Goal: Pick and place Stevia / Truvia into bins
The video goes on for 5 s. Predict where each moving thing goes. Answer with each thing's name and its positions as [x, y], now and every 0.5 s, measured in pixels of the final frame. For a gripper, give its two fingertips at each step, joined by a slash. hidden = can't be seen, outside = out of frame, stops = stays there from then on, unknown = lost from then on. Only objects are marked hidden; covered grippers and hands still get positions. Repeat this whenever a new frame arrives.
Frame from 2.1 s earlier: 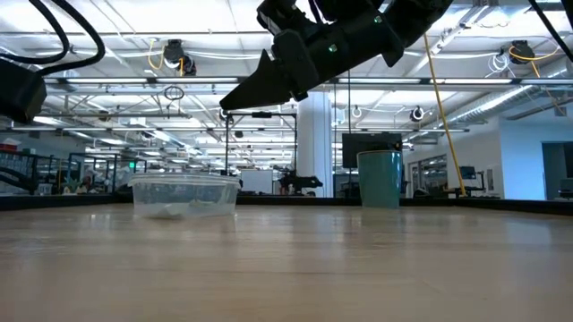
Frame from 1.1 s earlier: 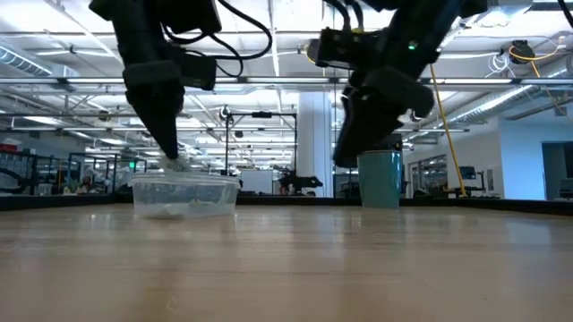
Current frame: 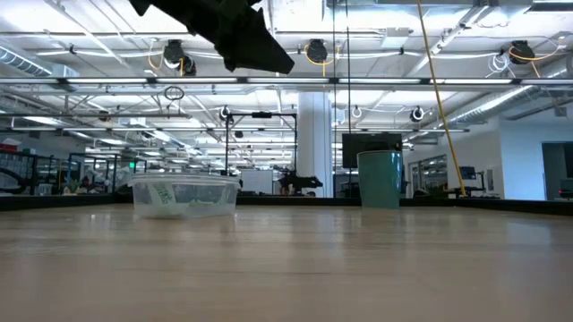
white sweetener packet: hidden hidden hidden [366, 127] [278, 139] [207, 169] [192, 199] [194, 203] stops
robot's left gripper: [289, 68]/[291, 65] [287, 76]/[290, 73] [285, 81]/[287, 79] [259, 65]/[264, 65] [206, 30]/[210, 28] [200, 40]/[204, 37] [200, 38]/[203, 34] outside outside outside outside
robot's right gripper: outside outside outside [505, 161]/[505, 161] [258, 103]/[258, 103] [192, 140]/[192, 140] [186, 147]/[191, 145] [231, 115]/[233, 113] [294, 64]/[294, 65] [331, 50]/[331, 52] [331, 54]/[332, 55]

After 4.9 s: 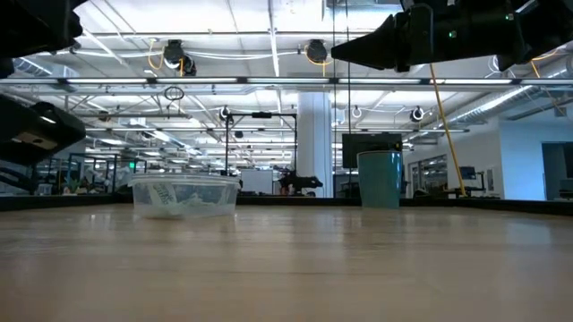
white sweetener packet: hidden [2, 235] [2, 235] [2, 235] [148, 119] [172, 163] [182, 179] [193, 195] [197, 201] stops
robot's left gripper: outside [24, 210]/outside [25, 212]/outside outside [157, 119]/[156, 119] [186, 156]/[186, 156] [211, 147]/[210, 145] [256, 100]/[257, 96] [256, 100]/[257, 96] [256, 100]/[257, 96] [249, 40]/[252, 35]
robot's right gripper: [331, 51]/[331, 52] [331, 54]/[332, 56] [332, 57]/[332, 59] [334, 52]/[333, 54] [335, 59]/[334, 63] [374, 130]/[369, 131] [448, 104]/[431, 109] outside outside outside [382, 132]/[382, 132]

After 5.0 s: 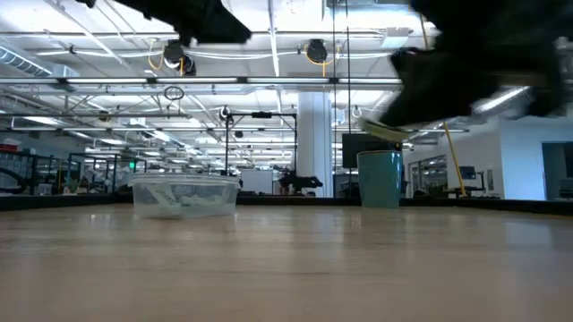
white sweetener packet: [162, 196] [162, 196] [162, 196] [188, 196] stops
white sweetener packet: [197, 201] [197, 201] [197, 201] [182, 201] stops
white sweetener packet: [383, 131] [218, 134] [192, 172] [162, 198] [159, 205] stops
robot's left gripper: [249, 40]/[252, 35] [231, 27]/[237, 21] [226, 41]/[231, 38] [221, 47]/[227, 45] [179, 16]/[183, 13] [135, 36]/[135, 27] [150, 82]/[151, 73] [136, 77]/[134, 66] [142, 83]/[137, 73] stops
robot's right gripper: [382, 132]/[382, 132] [223, 125]/[223, 125] [198, 164]/[198, 164] [212, 159]/[215, 152] [340, 69]/[341, 69] [430, 70]/[425, 77] [452, 88]/[445, 95] [456, 99]/[448, 106] stops

